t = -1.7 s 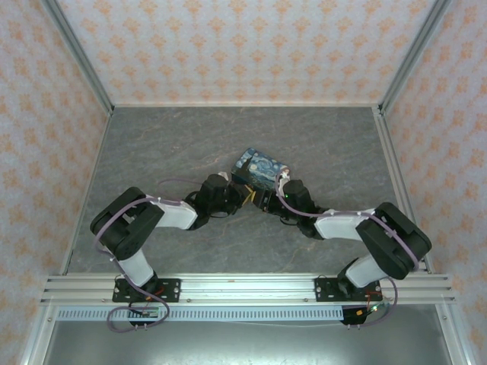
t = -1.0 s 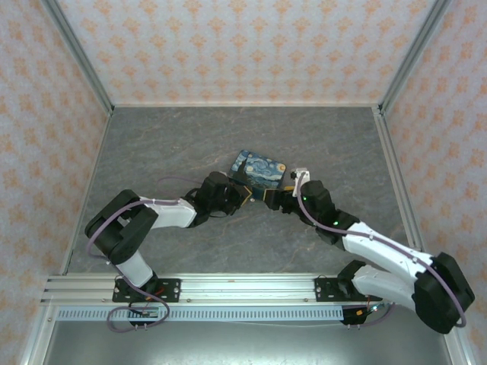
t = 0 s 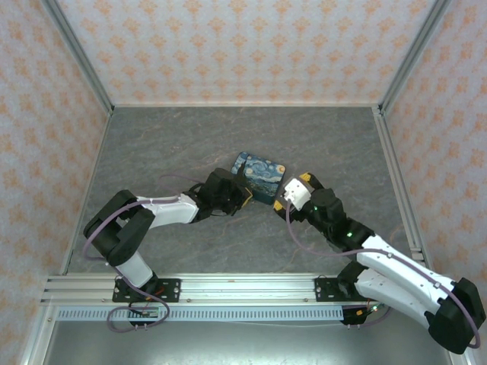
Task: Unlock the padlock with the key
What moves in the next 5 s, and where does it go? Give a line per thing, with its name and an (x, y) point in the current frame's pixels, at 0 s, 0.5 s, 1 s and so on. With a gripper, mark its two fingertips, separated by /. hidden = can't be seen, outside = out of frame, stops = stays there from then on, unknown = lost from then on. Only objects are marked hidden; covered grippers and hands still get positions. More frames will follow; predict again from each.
robot's left gripper: (249, 197)/(250, 196) (249, 198)/(250, 197) (252, 199)/(253, 198) (255, 199)/(256, 198) (257, 200)/(257, 199) (257, 201)/(258, 200) (257, 201)/(258, 200) (257, 201)/(258, 199) (258, 200)/(258, 199) (255, 200)/(256, 198) (254, 204)/(260, 195)
robot's right gripper: (279, 200)/(300, 178) (277, 208)/(294, 184) (273, 211)/(285, 190) (268, 214)/(275, 197) (263, 208)/(268, 198) (262, 206)/(264, 201) (261, 206)/(263, 202) (262, 203)/(262, 203) (261, 202)/(262, 202) (259, 202)/(259, 202) (257, 203)/(257, 203)

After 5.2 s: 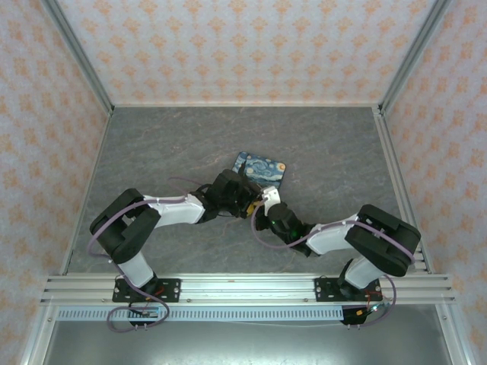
robot's left gripper: (255, 206)/(262, 193) (235, 193)/(245, 177) (218, 195)/(231, 180) (216, 195)/(230, 181) (211, 187)/(228, 174) (218, 177)/(236, 169) (223, 179)/(240, 172) (219, 186)/(235, 178) stops
robot's right gripper: (256, 203)/(256, 203) (256, 205)/(256, 205) (260, 205)/(260, 205) (262, 205)/(264, 206) (264, 204)/(273, 209) (267, 199)/(284, 207) (255, 197)/(271, 204) (257, 185)/(273, 193) (261, 188)/(276, 192) (259, 194)/(271, 197) (252, 197)/(262, 198)

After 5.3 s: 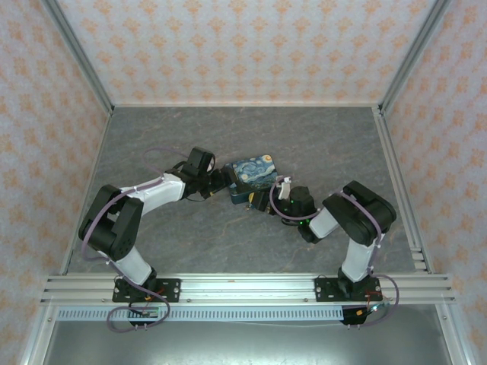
small teal padlock: (253, 202) (253, 202) (252, 202) (252, 202) (252, 203) (254, 203) (256, 201) (259, 199) (265, 198) (277, 208) (276, 224)
small silver key: (248, 208) (248, 208) (248, 208) (247, 208) (247, 208) (249, 208) (251, 207) (254, 205) (260, 203) (273, 212) (272, 231)
robot's left gripper: (218, 189)/(234, 180) (218, 189)/(234, 180) (218, 189)/(234, 180) (218, 189)/(234, 180) (218, 189)/(234, 180) (218, 189)/(234, 180) (218, 189)/(234, 181) (217, 190)/(233, 181) (206, 187)/(227, 177) (187, 172)/(212, 166) (176, 171)/(202, 169)
robot's right gripper: (250, 196)/(260, 197) (250, 196)/(257, 197) (252, 197)/(256, 198) (255, 199)/(255, 199) (256, 199)/(256, 199) (258, 198)/(258, 198) (261, 197)/(261, 197) (263, 195)/(263, 195) (270, 191)/(271, 191) (284, 203)/(284, 203) (280, 221)/(280, 221)

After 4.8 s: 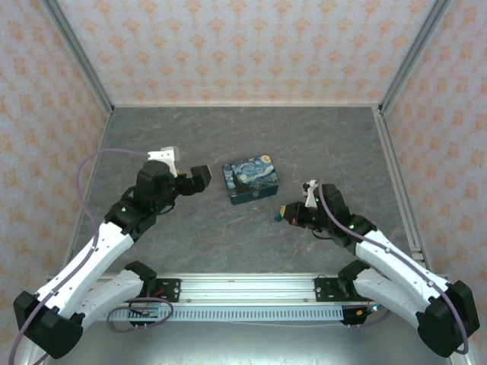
small teal padlock: (279, 217) (272, 236) stops
small silver key: (275, 222) (268, 243) (264, 244) stops
robot's left gripper: (180, 171)/(206, 168) (175, 171)/(202, 169) (174, 170)/(201, 168) (174, 170)/(201, 168) (172, 171)/(199, 169) (162, 166)/(191, 164) (149, 154)/(181, 152) (143, 163)/(175, 160) (141, 170)/(171, 166) (135, 173)/(164, 167) (137, 177)/(165, 171)
robot's right gripper: (283, 211)/(283, 211) (275, 231)/(275, 231) (272, 231)/(272, 231) (271, 230)/(272, 230) (272, 222)/(279, 225) (287, 197)/(297, 200) (304, 174)/(329, 175) (328, 176)/(358, 180) (339, 178)/(365, 187) (330, 172)/(355, 178) (331, 163)/(356, 170)

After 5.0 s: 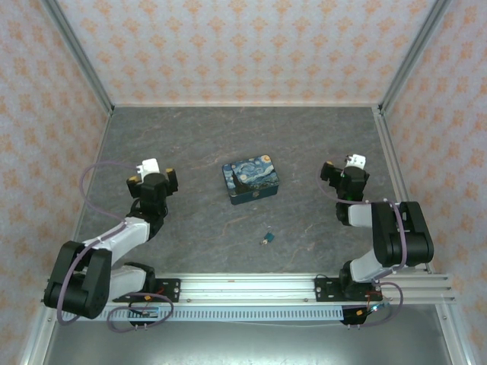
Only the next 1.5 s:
robot's left gripper: (138, 177)/(165, 171) (138, 177)/(166, 172) (135, 178)/(162, 172) (144, 167)/(171, 164)

